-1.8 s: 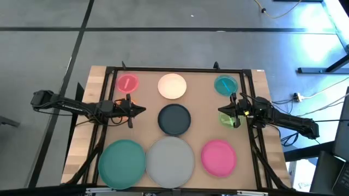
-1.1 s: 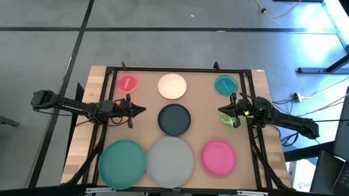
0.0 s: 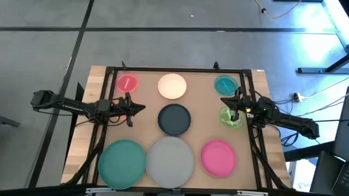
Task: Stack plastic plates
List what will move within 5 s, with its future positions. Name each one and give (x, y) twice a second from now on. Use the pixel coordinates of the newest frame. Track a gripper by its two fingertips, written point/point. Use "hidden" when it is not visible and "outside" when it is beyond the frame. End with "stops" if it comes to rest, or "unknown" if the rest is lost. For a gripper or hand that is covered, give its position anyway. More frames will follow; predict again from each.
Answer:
robot's left gripper: (146, 106)/(146, 107) (145, 104)/(145, 104) (145, 104)/(145, 104) (144, 103)/(144, 104) (144, 101)/(144, 102) (145, 103)/(146, 107) (146, 101)/(146, 106) (146, 102)/(147, 106) (148, 102)/(149, 107) (155, 109)/(155, 113) (156, 120)/(156, 125)
robot's right gripper: (221, 99)/(221, 99) (212, 100)/(212, 100) (198, 107)/(198, 107) (191, 118)/(191, 117) (190, 122)/(190, 122) (190, 125)/(189, 120) (186, 129)/(185, 123) (181, 133)/(181, 127) (184, 141)/(183, 135) (184, 135)/(184, 129) (182, 136)/(182, 129)

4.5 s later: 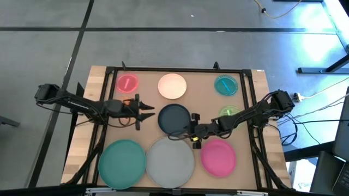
large teal plate: (122, 164) (122, 164) (122, 164) (122, 164) (122, 164) (122, 164) (122, 164) (122, 164) (122, 164) (126, 165) (136, 167)
large gray plate: (170, 162) (170, 162) (170, 162) (170, 162) (170, 162) (170, 162) (170, 162) (170, 162) (170, 162) (174, 162) (184, 161)
medium pink plate: (219, 158) (219, 158) (219, 158) (219, 158) (219, 158) (219, 158) (219, 158) (219, 158) (219, 158) (221, 158) (227, 158)
robot's left gripper: (155, 109)/(156, 114) (155, 120)/(155, 125) (138, 129)/(138, 133) (137, 131)/(137, 136) (143, 128)/(143, 133) (143, 127)/(143, 133) (143, 121)/(144, 126) (140, 109)/(143, 114) stops
robot's right gripper: (184, 135)/(184, 129) (182, 136)/(182, 129) (181, 136)/(181, 129) (179, 136)/(179, 129) (177, 136)/(177, 129) (170, 136)/(170, 129) (152, 140)/(153, 134) (143, 145)/(143, 139) (140, 151)/(141, 145) (140, 149)/(141, 144) (140, 142)/(140, 142)

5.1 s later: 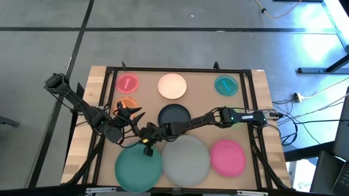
large teal plate: (139, 167) (139, 166) (140, 163) (143, 153) (151, 148) (165, 149) (180, 150) (182, 153) (184, 156) (186, 160) (185, 160)
robot's right gripper: (140, 141)/(140, 141) (139, 141)/(139, 141) (138, 138)/(138, 138) (139, 131)/(139, 131) (147, 127)/(147, 127) (157, 125)/(157, 125) (174, 131)/(174, 131) (183, 136)/(183, 136) (185, 136)/(185, 136) (186, 138)/(186, 137) (188, 139)/(188, 134)

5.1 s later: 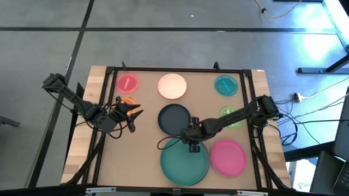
dark navy plate: (174, 119) (174, 119) (174, 119) (174, 119) (174, 119) (174, 120) (174, 118) (177, 115) (183, 126) (187, 146) (188, 156)
robot's right gripper: (189, 139)/(189, 133) (190, 121)/(191, 115) (188, 109)/(190, 104) (185, 111)/(188, 107) (185, 113)/(187, 109) (184, 108)/(184, 108) (182, 104)/(182, 104) (182, 99)/(182, 99) (187, 107)/(187, 107) (187, 132)/(187, 132) (185, 140)/(185, 140)

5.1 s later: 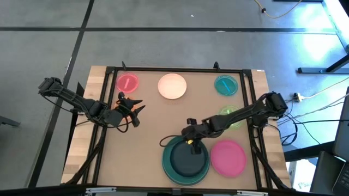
medium pink plate: (228, 158) (228, 158) (228, 158) (228, 158) (228, 158) (228, 158) (228, 158) (224, 160) (223, 160) (215, 158) (201, 156)
dark navy plate: (189, 157) (185, 159) (184, 159) (184, 159) (184, 159) (184, 159) (184, 159) (180, 159) stops
robot's right gripper: (185, 140)/(185, 140) (182, 141)/(182, 141) (184, 143)/(183, 139) (200, 137)/(200, 133) (221, 136)/(221, 133) (221, 140)/(221, 137) (221, 145)/(221, 142) (221, 144)/(221, 143) (220, 143)/(220, 143) (217, 142)/(217, 142) (201, 137)/(201, 137)

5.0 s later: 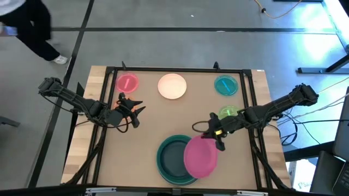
medium pink plate: (201, 156) (183, 155) (181, 157) stops
small cream plate: (172, 86) (172, 86) (172, 86) (172, 86) (172, 86) (172, 86) (172, 86) (170, 86) (167, 85) (169, 90) (174, 110)
robot's left gripper: (143, 102)/(146, 106) (143, 102)/(146, 106) (143, 102)/(146, 106) (143, 102)/(146, 106) (150, 105)/(152, 109) (162, 103)/(163, 108) (162, 95)/(163, 99) (168, 97)/(168, 101) (168, 98)/(168, 99) (168, 103)/(168, 103) (169, 121)/(169, 121)
robot's right gripper: (201, 137)/(201, 137) (185, 136)/(185, 136) (182, 140)/(182, 140) (182, 141)/(182, 137) (183, 130)/(183, 125) (181, 128)/(181, 123) (181, 128)/(181, 123) (181, 128)/(181, 123) (182, 127)/(182, 122) (189, 123)/(190, 118) (203, 116)/(204, 111)

